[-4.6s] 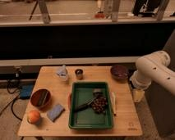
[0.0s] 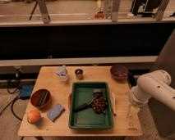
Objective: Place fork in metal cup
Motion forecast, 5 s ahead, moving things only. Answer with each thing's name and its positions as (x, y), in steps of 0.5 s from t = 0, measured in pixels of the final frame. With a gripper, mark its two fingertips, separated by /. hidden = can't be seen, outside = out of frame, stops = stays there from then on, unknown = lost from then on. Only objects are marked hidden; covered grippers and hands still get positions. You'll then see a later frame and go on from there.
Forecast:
robot's right gripper: (128, 117)/(125, 96) (129, 116)/(127, 99) (145, 97)/(145, 93) (147, 82)/(147, 80) (136, 78)/(136, 76) (129, 78)/(129, 77) (121, 77)/(121, 75) (114, 75)/(115, 74) (115, 75)/(115, 74) (124, 76)/(125, 75) (125, 75)/(125, 74)

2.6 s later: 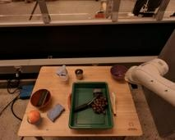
robot's right gripper: (126, 77)/(126, 76) (121, 76)/(121, 75) (113, 75)/(113, 74) (117, 75)/(118, 74) (125, 75)/(125, 74) (124, 75)/(125, 74) (124, 75)/(125, 74) (124, 75)/(125, 74) (122, 78)/(124, 73) (120, 83)/(122, 68) (121, 84)/(123, 66)

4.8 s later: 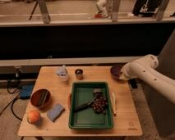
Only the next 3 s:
robot's right gripper: (120, 83)/(122, 66) (124, 84)/(126, 67) (125, 85)/(125, 68) (126, 84)/(124, 68) (128, 83)/(126, 67) (129, 81)/(126, 66) (129, 79)/(126, 68)

